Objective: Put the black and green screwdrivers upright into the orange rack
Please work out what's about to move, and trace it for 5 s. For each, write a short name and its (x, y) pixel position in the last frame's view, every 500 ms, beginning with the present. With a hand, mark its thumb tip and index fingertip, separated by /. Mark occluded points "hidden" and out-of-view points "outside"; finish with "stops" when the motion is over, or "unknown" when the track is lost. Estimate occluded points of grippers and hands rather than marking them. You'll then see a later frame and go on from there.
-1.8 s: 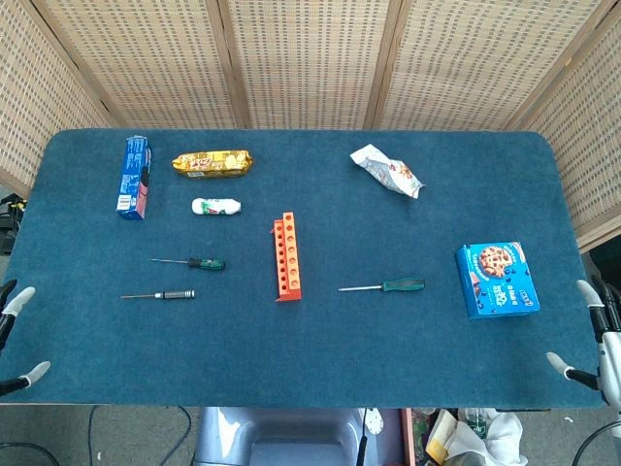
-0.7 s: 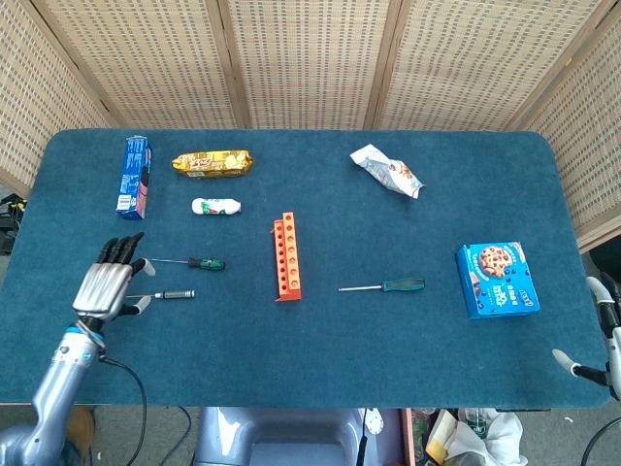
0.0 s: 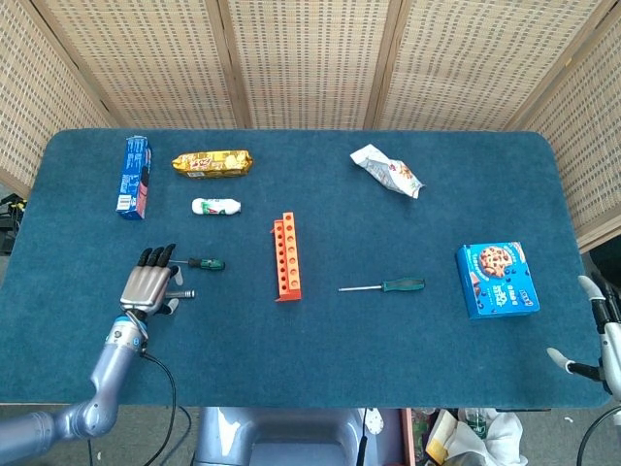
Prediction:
black and silver screwdriver: (163, 295) (163, 295) (163, 295) (165, 292) (192, 277) (251, 255) (288, 254) (292, 255) stops
left robot hand: (177, 300)/(180, 283) (182, 301)/(186, 286) (186, 301)/(189, 288) (186, 299)/(187, 288) (209, 285)/(209, 273) (258, 257)/(256, 244) (293, 258)/(292, 243) (298, 258)/(296, 244) stops
right robot hand: (548, 349)/(580, 277) (548, 348)/(581, 276) (551, 346)/(585, 275) (552, 346)/(585, 274) (551, 345)/(585, 274) (557, 342)/(594, 272) (565, 339)/(604, 269) (568, 338)/(607, 269) stops

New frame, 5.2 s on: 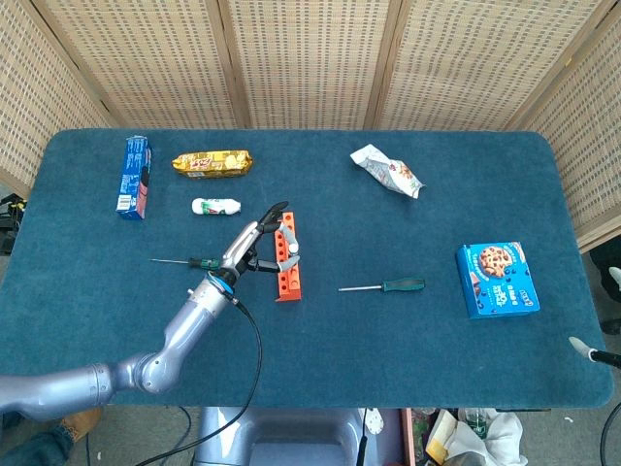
left robot hand: (298, 257)/(295, 244) (298, 262)/(294, 249) (300, 265)/(297, 251) (301, 266)/(301, 249) (302, 270)/(303, 229) (290, 265)/(302, 214) (269, 246)/(301, 231) (269, 245)/(295, 249) (271, 246)/(296, 251) (269, 248)/(293, 255) (265, 250)/(289, 258)

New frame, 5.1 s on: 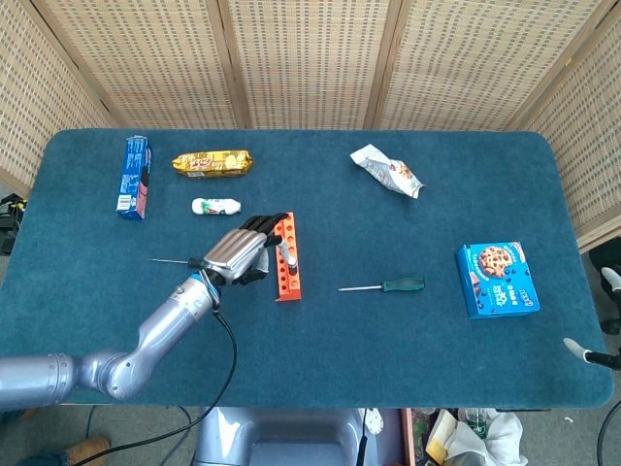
small green and black screwdriver: (195, 263) (195, 263) (195, 263) (195, 263) (195, 263) (195, 263) (196, 262) (196, 261) (197, 263) (217, 248) (253, 217)
left robot hand: (264, 250)/(288, 259) (248, 242)/(267, 235) (200, 264)/(205, 236) (204, 274)/(206, 254) (208, 268)/(210, 254) (211, 270)/(213, 257) (212, 271)/(214, 256) (211, 273)/(213, 253) (213, 272)/(215, 257) (232, 255)/(232, 240) (261, 221)/(259, 203)

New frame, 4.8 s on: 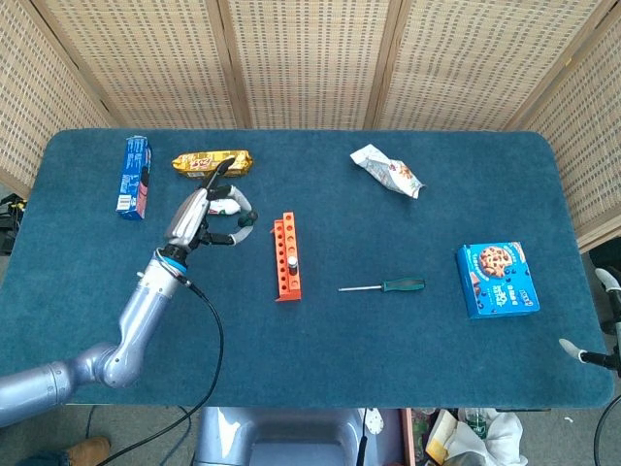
small green and black screwdriver: (241, 223) (273, 209) (285, 213) (286, 208) (290, 209) (291, 212) (290, 220) (290, 226) (288, 228) (285, 225) (283, 223)
left robot hand: (250, 227)/(249, 209) (278, 213)/(273, 193) (289, 217)/(283, 198) (290, 212)/(284, 193) (294, 213)/(288, 194) (296, 216)/(290, 197) (295, 224)/(289, 205) (294, 230)/(288, 212) (292, 233)/(285, 214) (289, 234)/(285, 204) (286, 231)/(280, 188)

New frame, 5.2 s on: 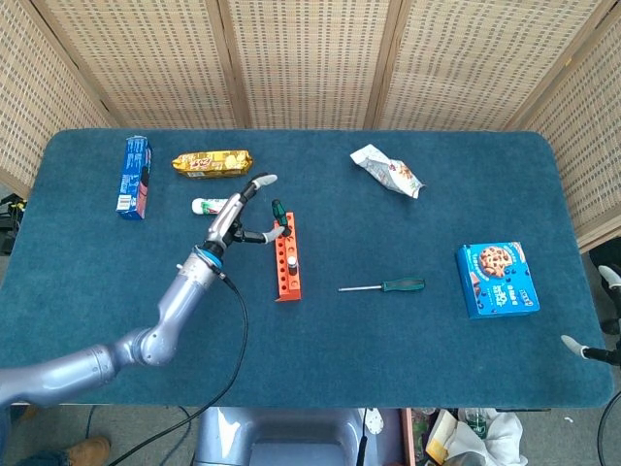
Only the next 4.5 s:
small green and black screwdriver: (283, 223) (283, 223) (283, 223) (283, 223) (284, 224) (285, 224) (288, 226) (291, 229) (292, 235) (290, 235)
left robot hand: (283, 228)/(276, 178) (239, 192)/(271, 163) (252, 180)/(281, 181) (260, 191)/(288, 194) (267, 200)/(295, 205) (275, 209)/(303, 216) (278, 216)/(308, 223) (281, 218)/(310, 227) (280, 222)/(310, 231) (277, 208)/(296, 174)

